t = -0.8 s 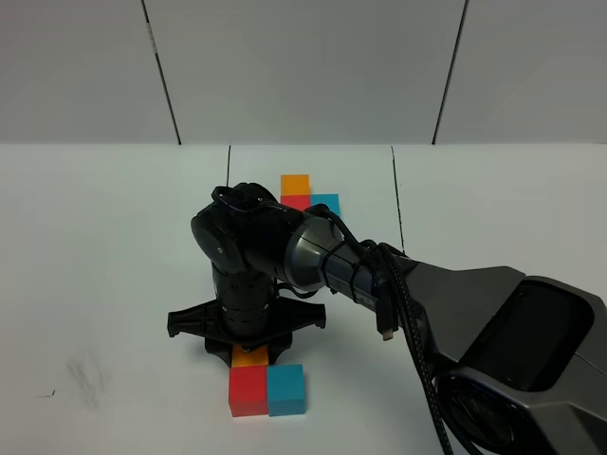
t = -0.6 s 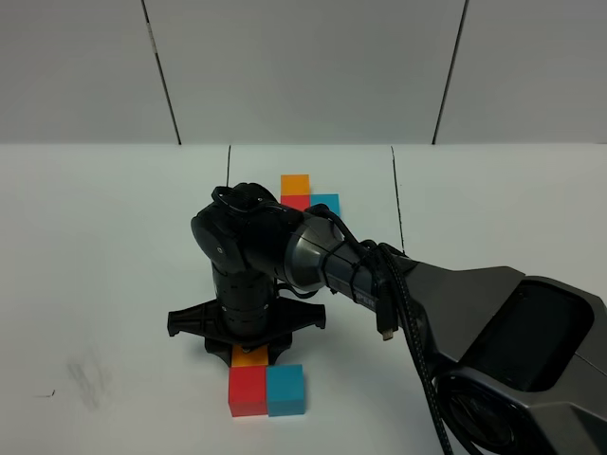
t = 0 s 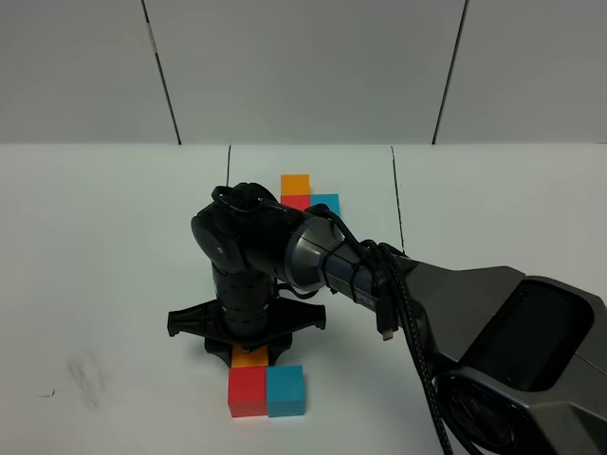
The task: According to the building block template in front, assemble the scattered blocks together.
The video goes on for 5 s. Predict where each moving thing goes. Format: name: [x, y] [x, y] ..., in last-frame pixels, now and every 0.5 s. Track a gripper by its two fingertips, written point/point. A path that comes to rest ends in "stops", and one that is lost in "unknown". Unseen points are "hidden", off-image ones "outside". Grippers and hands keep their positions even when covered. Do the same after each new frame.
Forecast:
black robot gripper: [230, 368]/[271, 365] [230, 369]/[271, 367] [222, 372]/[271, 368] [258, 283]/[344, 270] [294, 194]/[417, 171] [331, 106]/[490, 73] outside outside outside outside outside

